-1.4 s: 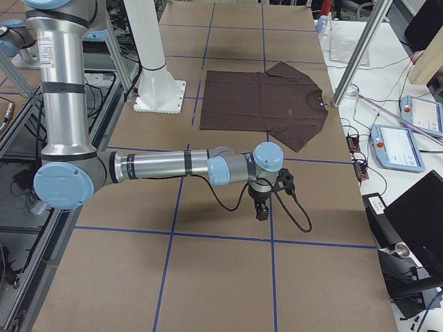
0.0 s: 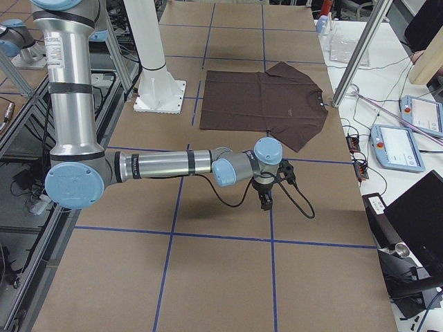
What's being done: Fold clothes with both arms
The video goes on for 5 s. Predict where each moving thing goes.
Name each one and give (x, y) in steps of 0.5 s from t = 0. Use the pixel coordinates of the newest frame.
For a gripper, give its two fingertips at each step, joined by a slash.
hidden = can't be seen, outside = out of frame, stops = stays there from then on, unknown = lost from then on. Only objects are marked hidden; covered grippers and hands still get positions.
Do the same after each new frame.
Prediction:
robot's right gripper: (257, 186)/(264, 206) (281, 159)/(284, 176) (298, 140)/(296, 153) (299, 140)/(295, 150) (298, 144)/(295, 152) (298, 146)/(295, 153) (297, 149)/(296, 151) (297, 143)/(297, 143) (294, 120)/(294, 121) (297, 113)/(297, 114) (297, 100)/(295, 107)

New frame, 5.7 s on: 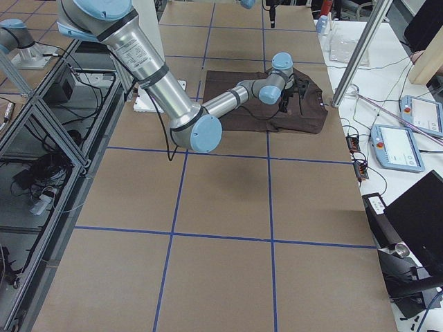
robot's left gripper: (272, 27)/(272, 29) (280, 46)/(282, 51) (284, 56)/(285, 61) (281, 60)/(282, 65) stops
robot's right gripper: (290, 98)/(285, 112) (289, 104)/(283, 120) (285, 103)/(278, 120) stops

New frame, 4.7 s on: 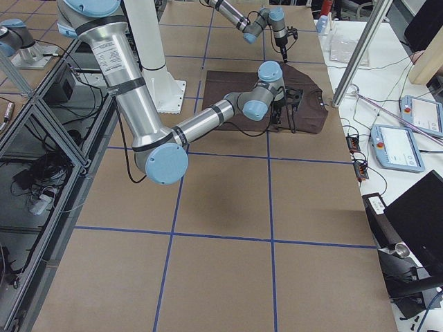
robot's left gripper: (284, 60)/(285, 63) (284, 61)/(285, 64) (283, 61)/(284, 64) (282, 62)/(283, 65) (282, 64)/(282, 64) (283, 68)/(283, 68) (283, 83)/(283, 83) (286, 86)/(286, 86) (280, 78)/(283, 82) (266, 68)/(267, 70) (257, 65)/(258, 67)
robot's right gripper: (285, 106)/(279, 123) (285, 106)/(279, 123) (285, 107)/(279, 124) (285, 108)/(279, 125) (285, 109)/(279, 126) (285, 109)/(278, 125) (284, 109)/(278, 125) (283, 109)/(277, 125) (269, 108)/(263, 123) (233, 105)/(225, 117) (213, 112)/(205, 122)

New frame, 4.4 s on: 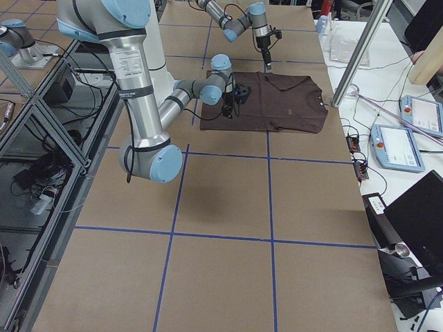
robot's left gripper: (267, 68)/(269, 70) (257, 66)/(258, 68) (256, 65)/(257, 67) (256, 65)/(257, 68) (255, 65)/(257, 68) (241, 66)/(244, 69) (216, 67)/(218, 70) (208, 70)/(210, 74) (208, 71)/(209, 74) (208, 71)/(208, 71) (205, 70)/(205, 71)
robot's right gripper: (237, 105)/(229, 118) (215, 110)/(206, 121) (209, 120)/(200, 130) (204, 124)/(196, 131) (200, 127)/(200, 127) (200, 121)/(200, 122) stops

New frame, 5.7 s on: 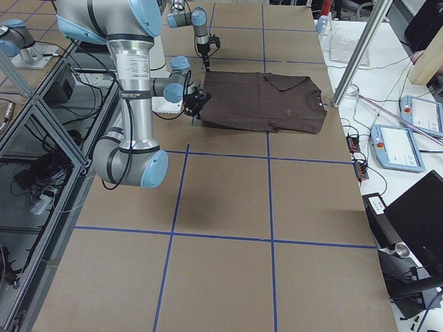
dark brown T-shirt: (262, 102) (262, 102) (262, 102) (262, 102) (262, 102) (260, 102) (255, 101) (255, 103) (258, 105) (264, 106) (270, 106)
robot's left gripper: (207, 70)/(208, 73) (207, 71)/(208, 74) (207, 72)/(208, 73) (208, 73)/(208, 73) (207, 71)/(208, 75) (207, 73)/(207, 73) (204, 68)/(204, 68) (201, 60)/(201, 60) (229, 64)/(229, 65) (265, 67)/(265, 67) (283, 66)/(283, 66)
robot's right gripper: (198, 119)/(198, 119) (198, 119)/(198, 119) (198, 119)/(198, 119) (198, 119)/(198, 119) (198, 119)/(198, 119) (198, 119)/(198, 119) (194, 114)/(194, 114) (185, 103)/(185, 104) (218, 104)/(218, 104) (257, 114)/(257, 115) (284, 124)/(284, 124)

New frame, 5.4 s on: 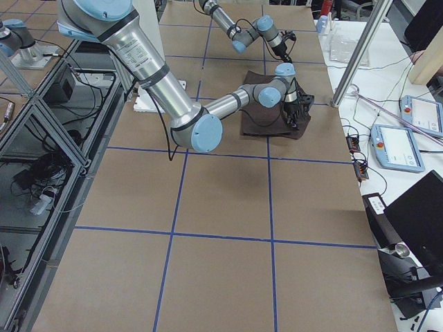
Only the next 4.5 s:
dark brown T-shirt: (275, 107) (275, 107) (275, 107) (275, 107) (275, 107) (271, 108) (263, 110) (243, 114) (217, 118) (217, 118)
robot's left gripper: (291, 69)/(291, 69) (289, 68)/(291, 70) (286, 65)/(288, 67) (285, 64)/(287, 67) (285, 64)/(287, 67) (285, 64)/(287, 66) (284, 63)/(287, 65) (275, 62)/(277, 64) (256, 65)/(259, 65) (239, 78)/(242, 79)
robot's right gripper: (295, 129)/(295, 129) (295, 124)/(294, 128) (266, 121)/(261, 130) (251, 127)/(246, 135) (247, 128)/(241, 136) (244, 131)/(243, 133) (232, 127)/(232, 128) (179, 109)/(179, 109) (178, 102)/(173, 110) (198, 94)/(190, 107)

